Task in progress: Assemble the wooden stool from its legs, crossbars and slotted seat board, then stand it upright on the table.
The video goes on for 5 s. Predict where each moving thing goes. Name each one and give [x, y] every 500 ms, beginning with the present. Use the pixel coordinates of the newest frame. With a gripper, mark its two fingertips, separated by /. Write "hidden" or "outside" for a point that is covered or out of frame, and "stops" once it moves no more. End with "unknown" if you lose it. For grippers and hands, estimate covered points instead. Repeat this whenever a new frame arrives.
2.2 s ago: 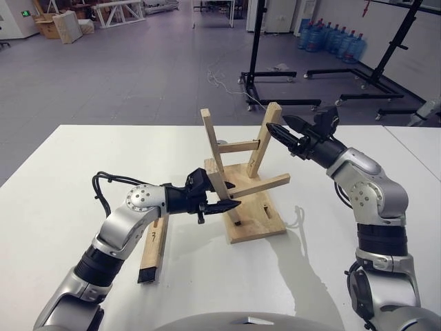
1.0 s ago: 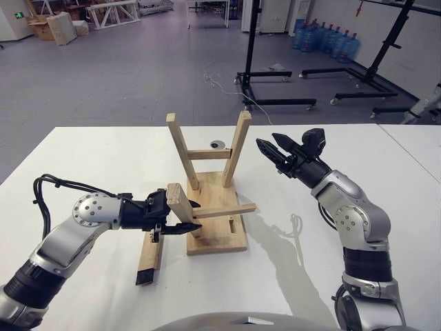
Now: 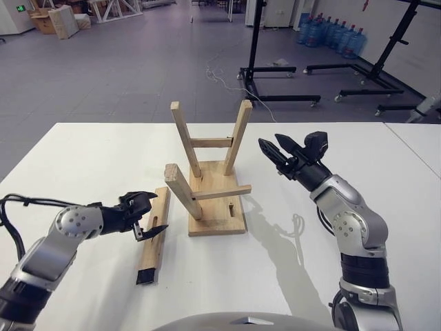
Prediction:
slotted wooden stool leg: [154, 234] [154, 234] [153, 231] [141, 199] [189, 99] [209, 103] [213, 106] [220, 110] [224, 108] [247, 113] [276, 163]
left gripper: [168, 226]/[158, 195] [167, 217]/[140, 207] [164, 227]/[142, 222] [151, 206]/[132, 206] [187, 126]/[164, 111] [201, 139]/[181, 117] [196, 150]/[186, 126] [200, 155]/[191, 129] [198, 149]/[190, 124] [185, 134]/[176, 109] [156, 120]/[137, 104]
right gripper: [258, 139]/[275, 134] [263, 150]/[280, 147] [264, 152]/[281, 150] [267, 140]/[282, 139] [248, 97]/[257, 96] [238, 89]/[249, 87] [228, 85]/[243, 74] [223, 90]/[223, 73] [221, 93]/[225, 79] [243, 101]/[253, 92] [276, 153]/[274, 142]

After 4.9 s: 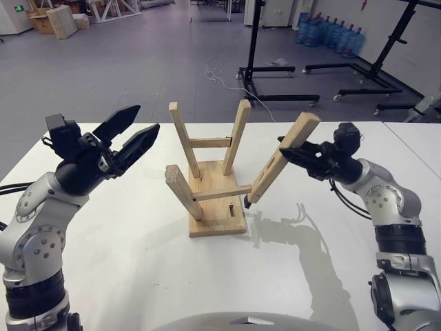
wooden stool: [213, 176] [210, 176] [209, 176] [208, 175] [208, 174] [208, 173] [208, 173] [209, 171] [212, 169] [214, 167] [216, 165]
slotted wooden stool leg: [280, 159] [261, 178] [255, 188] [253, 188] [250, 187] [248, 185] [247, 185] [249, 182] [252, 177] [256, 173] [258, 170]
left gripper: [159, 124]/[140, 105] [141, 106]/[124, 99] [143, 102]/[126, 96] [151, 111]/[133, 104] [164, 122]/[147, 112] [179, 134]/[164, 120] [187, 142]/[172, 125] [195, 145]/[181, 127] [205, 144]/[190, 126] [213, 142]/[197, 125] [217, 138]/[200, 123]
right gripper: [279, 149]/[278, 138] [261, 169]/[260, 157] [253, 187]/[252, 170] [249, 190]/[248, 172] [246, 189]/[245, 171] [243, 188]/[242, 171] [242, 188]/[240, 171] [236, 193]/[236, 170] [255, 172]/[262, 148] [283, 137]/[302, 115] [249, 121]/[291, 94]

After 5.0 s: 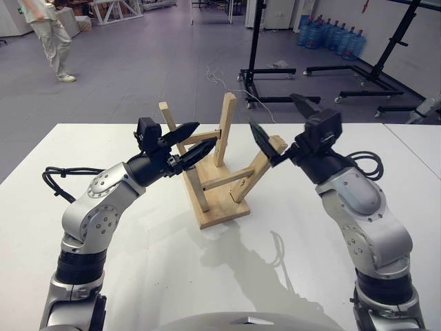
slotted wooden stool leg: [258, 170] [258, 169] [258, 169] [258, 167] [250, 167] [246, 168] [248, 170] stops
left gripper: [217, 138]/[200, 123] [218, 138]/[199, 123] [218, 139]/[199, 124] [216, 137]/[197, 121] [206, 133]/[186, 117] [200, 133]/[181, 116] [205, 135]/[186, 117] [209, 137]/[191, 119] [211, 137]/[192, 118] [208, 133]/[189, 113] [206, 129]/[186, 109]
right gripper: [249, 121]/[291, 94] [227, 138]/[257, 106] [219, 155]/[239, 123] [267, 101]/[302, 75] [266, 109]/[301, 96] [248, 133]/[276, 126] [253, 117]/[284, 110] [259, 100]/[292, 93] [261, 94]/[295, 87] [259, 105]/[291, 97] [258, 115]/[287, 107]

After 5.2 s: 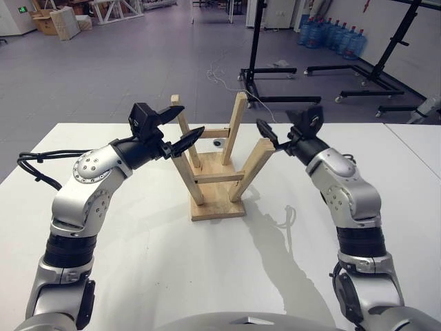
wooden stool: [216, 162] [239, 190] [239, 190] [236, 191] [226, 196] [216, 199] [217, 199] [219, 200] [222, 201] [230, 214] [223, 218]
slotted wooden stool leg: [251, 170] [231, 217] [240, 217] [232, 217] [193, 217] [165, 209] [165, 209] [168, 210] [172, 212] [185, 192] [173, 200]
left gripper: [205, 127]/[185, 107] [196, 112]/[174, 94] [190, 104]/[167, 88] [160, 110]/[134, 96] [154, 190]/[135, 175] [158, 214]/[140, 191] [178, 231]/[159, 208] [186, 237]/[171, 218] [187, 235]/[178, 224] [190, 241]/[184, 230] [188, 246]/[178, 239]
right gripper: [257, 119]/[286, 111] [213, 164]/[236, 133] [254, 111]/[285, 78] [301, 121]/[330, 103] [271, 196]/[283, 172] [275, 211]/[290, 183] [263, 231]/[276, 201] [256, 238]/[266, 212] [252, 236]/[260, 220] [268, 230]/[273, 216] [263, 211]/[267, 198]

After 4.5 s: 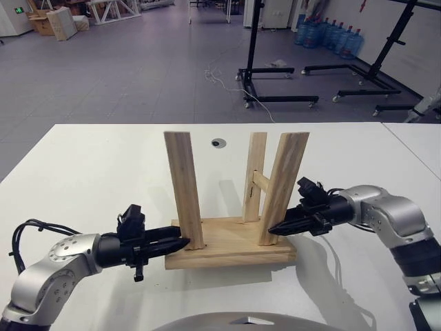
wooden stool: [230, 214] [223, 218] [214, 221] [212, 220] [210, 219] [212, 219] [217, 218] [223, 214] [242, 208] [227, 189] [204, 167]
slotted wooden stool leg: [185, 192] [173, 200] [172, 195] [170, 194] [169, 194] [170, 193] [175, 194] [178, 184] hidden hidden hidden
left gripper: [190, 241]/[184, 230] [188, 246]/[178, 239] [177, 226]/[167, 221] [150, 235]/[137, 220] [134, 248]/[118, 222] [161, 275]/[145, 239] [172, 270]/[163, 250] [175, 266]/[168, 249] [169, 233]/[162, 218] [152, 200]/[148, 195] [133, 171]/[133, 176]
right gripper: [268, 230]/[273, 216] [263, 211]/[267, 198] [251, 223]/[257, 211] [270, 241]/[271, 221] [283, 259]/[280, 233] [271, 282]/[268, 248] [262, 265]/[265, 245] [269, 250]/[273, 236] [311, 245]/[316, 227] [291, 204]/[295, 195] [253, 153]/[256, 159]

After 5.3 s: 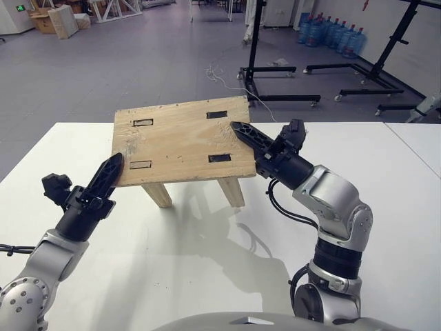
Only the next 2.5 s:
wooden stool: [189, 153] [201, 156] [209, 159] [208, 159] [209, 152] [209, 145]
slotted wooden stool leg: hidden hidden [187, 146] [187, 146] [183, 143] [180, 141]
left gripper: [121, 153]/[124, 164] [148, 151]/[135, 153] [169, 147]/[142, 142] [169, 133]/[135, 127] [168, 110]/[129, 102] [168, 87]/[123, 78]
right gripper: [231, 123]/[233, 137] [255, 120]/[252, 137] [272, 133]/[267, 149] [260, 184]/[272, 184] [256, 143]/[279, 138] [252, 101]/[286, 92]

